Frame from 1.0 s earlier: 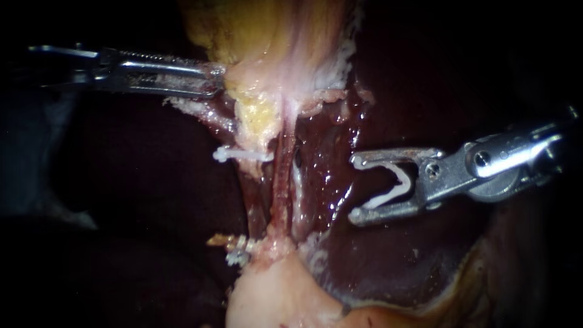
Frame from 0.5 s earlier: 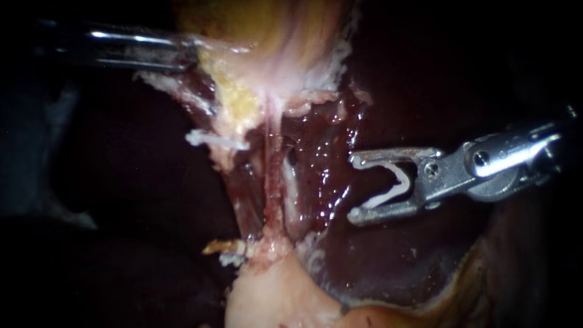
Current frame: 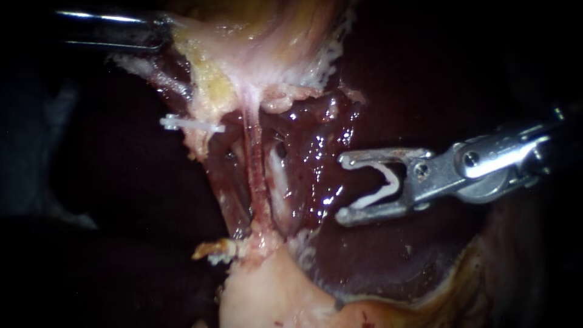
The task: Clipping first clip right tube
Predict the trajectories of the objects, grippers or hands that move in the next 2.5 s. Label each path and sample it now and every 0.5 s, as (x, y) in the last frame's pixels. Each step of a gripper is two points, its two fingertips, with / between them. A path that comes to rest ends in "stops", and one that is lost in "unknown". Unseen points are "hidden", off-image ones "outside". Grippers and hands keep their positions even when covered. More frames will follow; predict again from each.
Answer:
white surgical clip: (377, 186) (333, 197) (294, 204) (269, 220) (261, 235) (258, 250)
thin pink tissue tube: (256, 166) (258, 166) (258, 166) (258, 167) (255, 175) (252, 185)
right gripper: (341, 159)/(339, 218) (302, 174)/(295, 225) (273, 184)/(256, 231) (238, 202)/(221, 251) (224, 222)/(215, 268) (217, 241)/(216, 283)

